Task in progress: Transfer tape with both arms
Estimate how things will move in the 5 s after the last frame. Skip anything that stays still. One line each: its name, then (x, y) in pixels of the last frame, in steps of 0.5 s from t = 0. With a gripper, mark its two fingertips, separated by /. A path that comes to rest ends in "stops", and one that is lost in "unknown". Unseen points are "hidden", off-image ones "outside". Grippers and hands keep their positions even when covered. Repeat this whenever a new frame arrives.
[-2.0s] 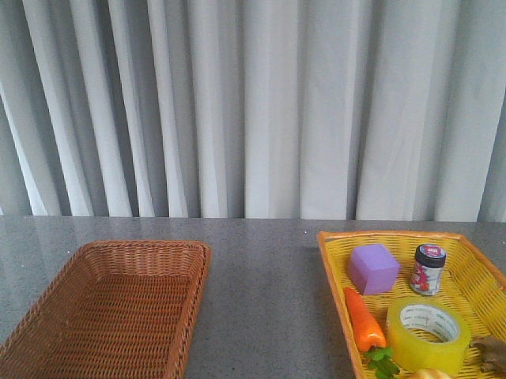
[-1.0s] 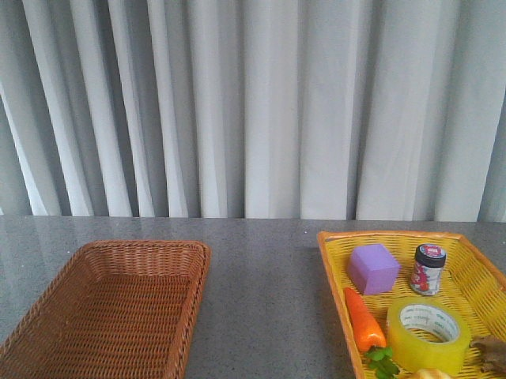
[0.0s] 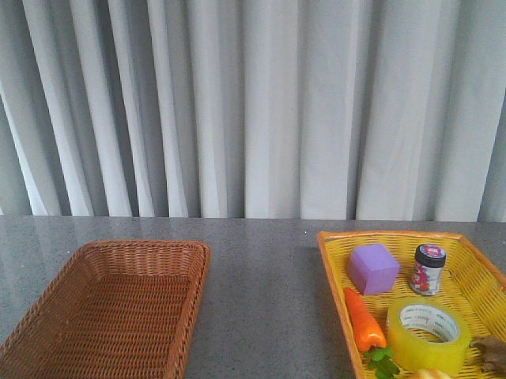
yellow tape roll: (429, 336) (429, 336) (429, 336) (429, 336) (429, 336) (429, 336) (426, 332) (423, 327) (379, 325) (305, 324) (259, 329)
robot's right gripper: outside outside outside outside outside (446, 271)/(486, 275) (436, 318)/(473, 321) (447, 329)/(460, 330) (441, 239)/(454, 240) (285, 226)/(294, 224) (275, 310)/(284, 306)

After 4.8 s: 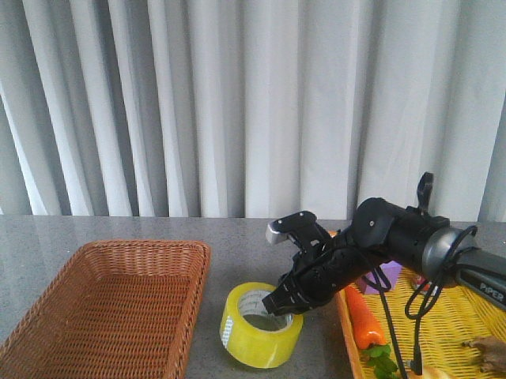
yellow tape roll: (262, 325) (254, 335) (251, 334) stops
robot's left gripper: outside outside outside outside outside outside (97, 244)/(124, 257) (212, 239)/(230, 255) (243, 272)/(257, 287) (233, 287)/(245, 304) (219, 297)/(232, 312)
robot's right gripper: (275, 306)/(284, 301) (270, 309)/(287, 302) (278, 208)/(295, 202) (383, 66)/(384, 66) outside outside outside outside outside stops

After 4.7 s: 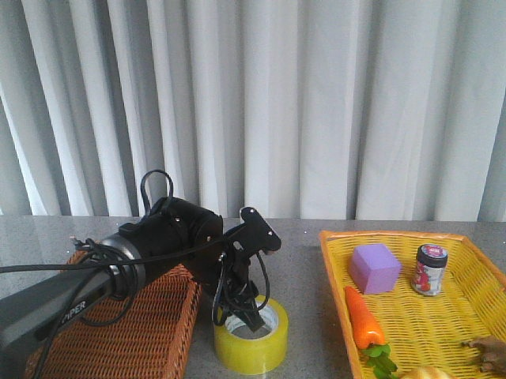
yellow tape roll: (251, 334) (249, 334) (247, 333) (246, 333) (227, 257) (140, 249) (129, 290) (133, 305) (134, 312) stops
robot's left gripper: (234, 289)/(246, 306) (219, 298)/(232, 311) (225, 309)/(234, 317) (226, 307)/(234, 314) (221, 222)/(230, 228) (102, 221)/(112, 227) (107, 275)/(116, 279) (110, 289)/(120, 293) (111, 290)/(121, 294) (111, 283)/(130, 289) (82, 199)/(104, 206)

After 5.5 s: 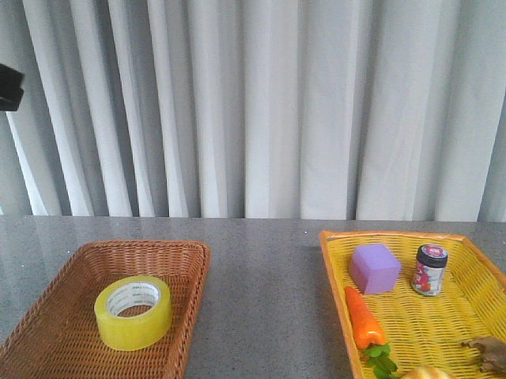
robot's left gripper: (7, 100)/(9, 101) outside outside outside outside outside stops

